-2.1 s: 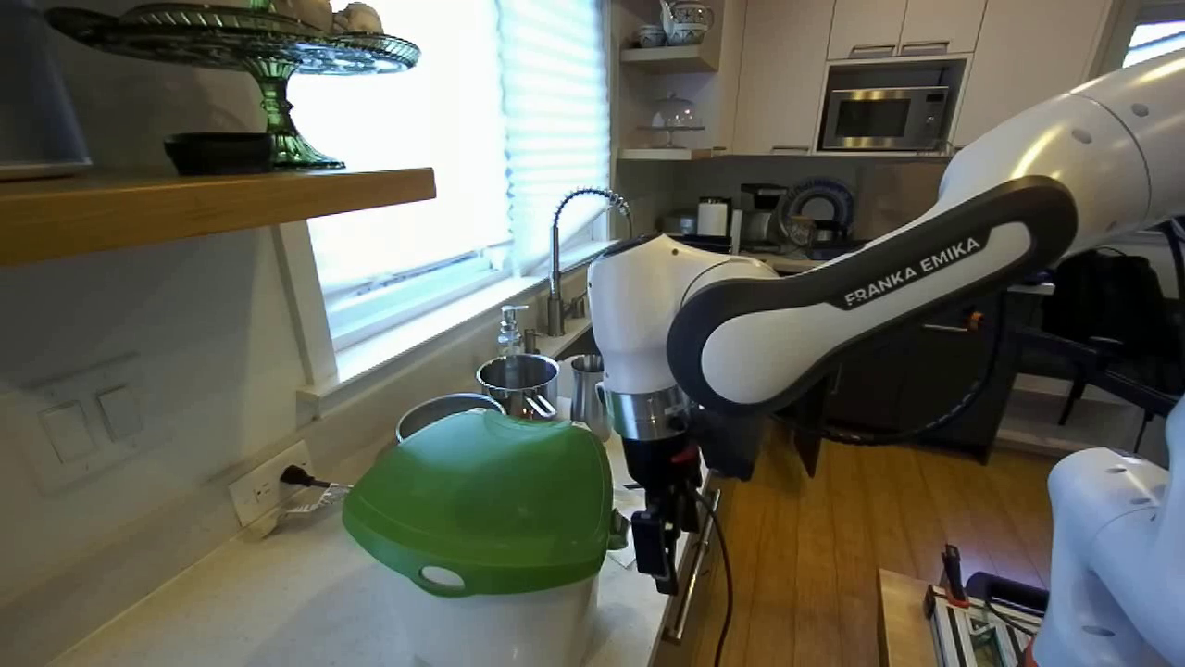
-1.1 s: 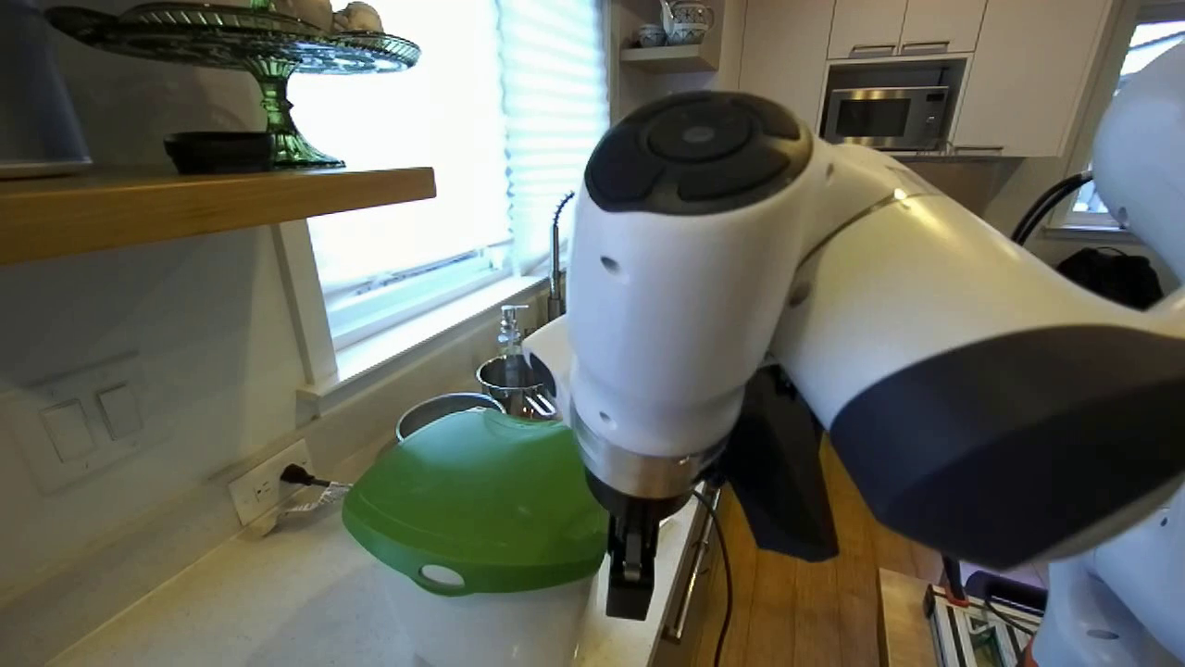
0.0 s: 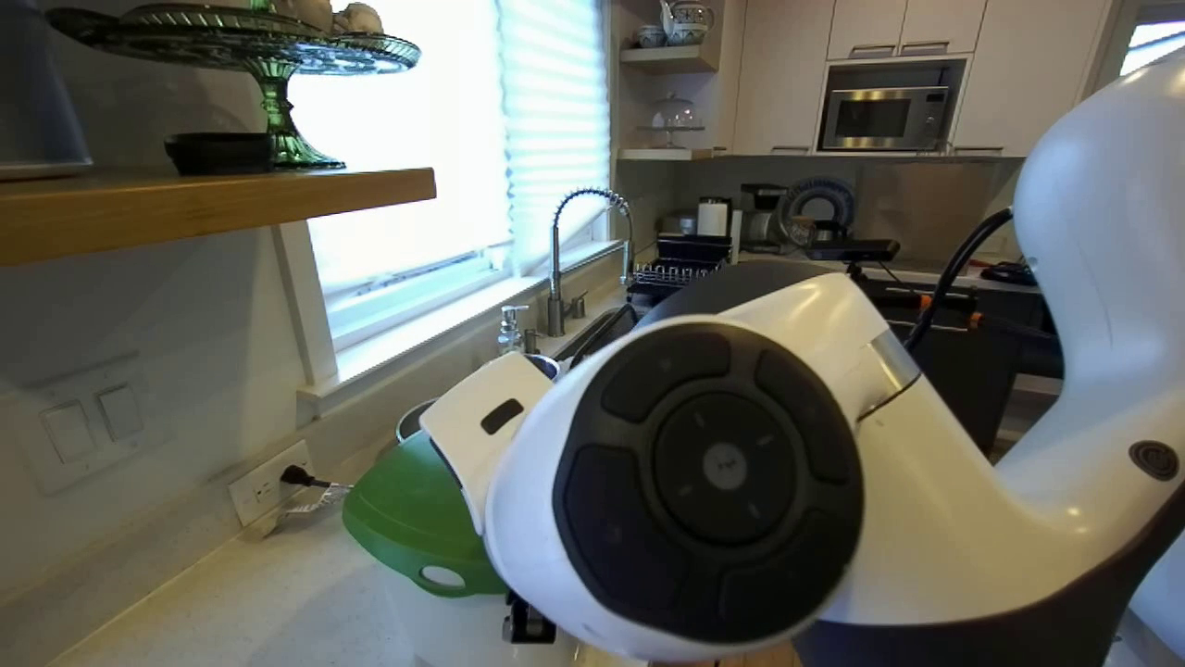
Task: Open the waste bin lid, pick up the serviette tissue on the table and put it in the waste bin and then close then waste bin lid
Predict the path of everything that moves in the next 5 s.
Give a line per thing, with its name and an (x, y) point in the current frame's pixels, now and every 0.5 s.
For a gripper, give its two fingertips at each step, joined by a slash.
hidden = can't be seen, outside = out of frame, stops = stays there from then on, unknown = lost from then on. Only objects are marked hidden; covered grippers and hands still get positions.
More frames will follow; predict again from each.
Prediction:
green bin lid: (481, 502) (481, 502) (481, 502) (481, 502) (481, 502) (483, 502) (485, 502) (485, 499) (479, 474) hidden (494, 367)
gripper: (527, 468)/(517, 576) (455, 485)/(451, 598) (440, 505)/(440, 609) (476, 469)/(475, 567) (488, 459)/(486, 555) (496, 495)/(498, 593) (497, 491)/(498, 587) (500, 477)/(500, 571) (505, 423)/(503, 520) (495, 328)/(486, 423) (505, 291)/(489, 372)

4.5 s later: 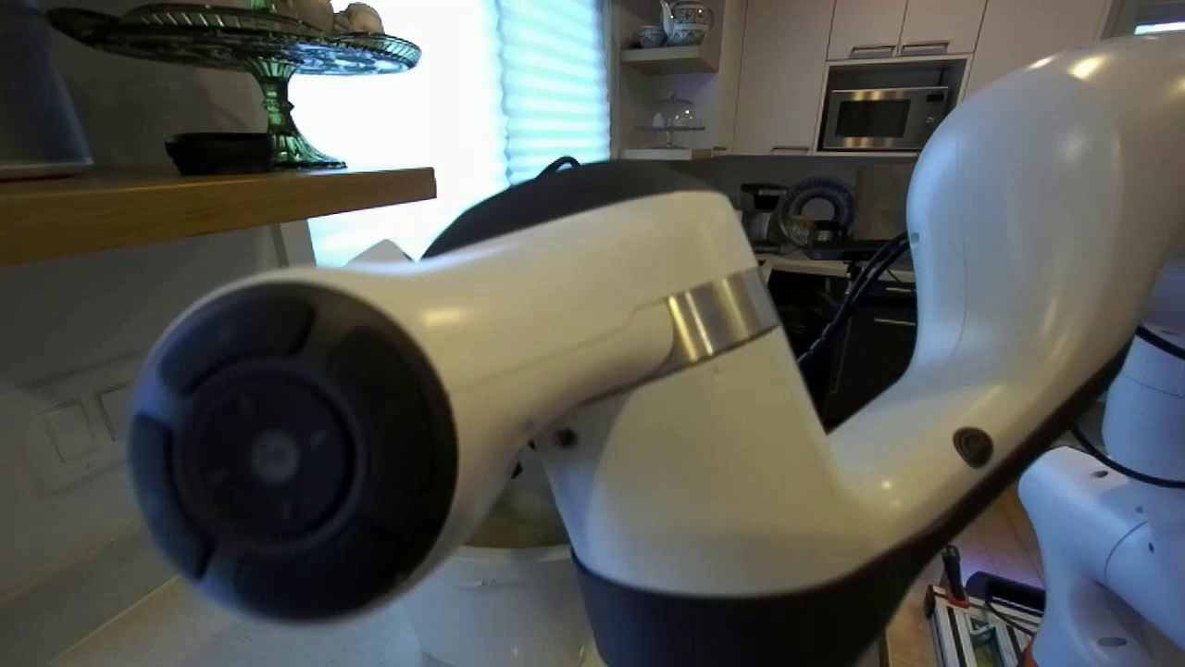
green bin lid: hidden (494, 367) (504, 356) (513, 342) stops
gripper: (495, 334)/(486, 430) (504, 292)/(488, 374) (525, 257)/(502, 330) (557, 231)/(531, 301) (592, 220)/(563, 284) (595, 224)/(563, 284) (589, 273)/(555, 335) (647, 310)/(614, 372) (698, 339)/(668, 397) (691, 342)/(670, 403) (711, 382)/(716, 432)

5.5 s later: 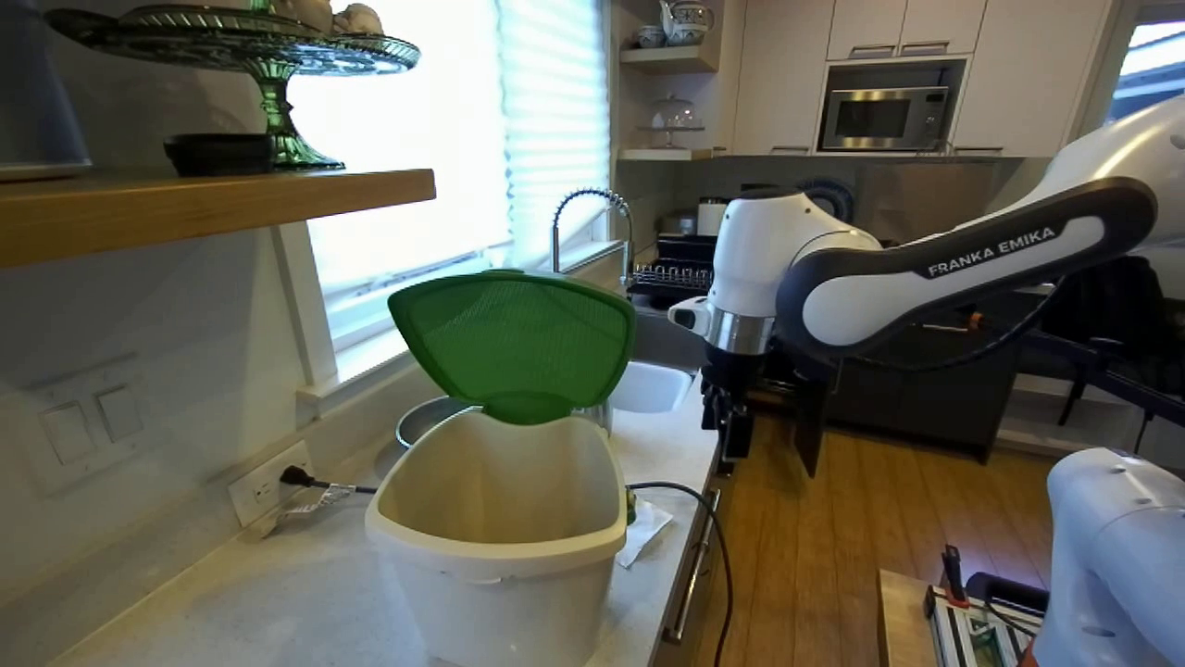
white serviette tissue: (639, 528) (639, 528) (639, 528) (639, 528) (639, 531) (639, 533) (639, 534) (637, 534) (634, 535) (628, 530) (632, 496)
gripper: (708, 429)/(724, 469) (694, 453)/(710, 493) (680, 450)/(691, 491) (666, 476)/(675, 516) (648, 495)/(656, 533) (643, 517)/(648, 537) (644, 521)/(644, 522) (633, 502)/(635, 518) (629, 496)/(632, 532) (625, 512)/(627, 536) (634, 492)/(634, 493)

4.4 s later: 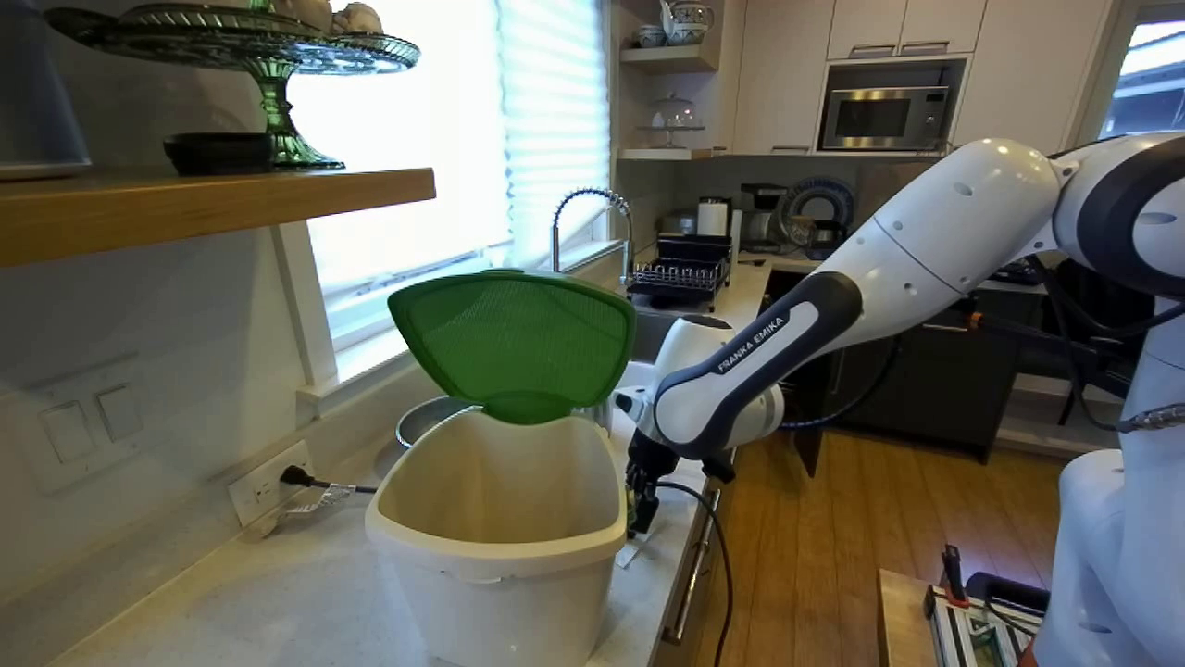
white serviette tissue: (629, 535) (626, 507) (657, 450) (634, 451) (611, 452) (574, 465) (517, 498) hidden hidden hidden hidden
gripper: (626, 509)/(628, 538) (629, 501)/(630, 507) (672, 450)/(672, 450) (730, 420)/(731, 421) (718, 440)/(719, 441) (587, 442)/(587, 443) (539, 437)/(543, 470) (571, 405)/(582, 472) (651, 373)/(660, 430) (683, 308)/(683, 350) (647, 276)/(641, 310)

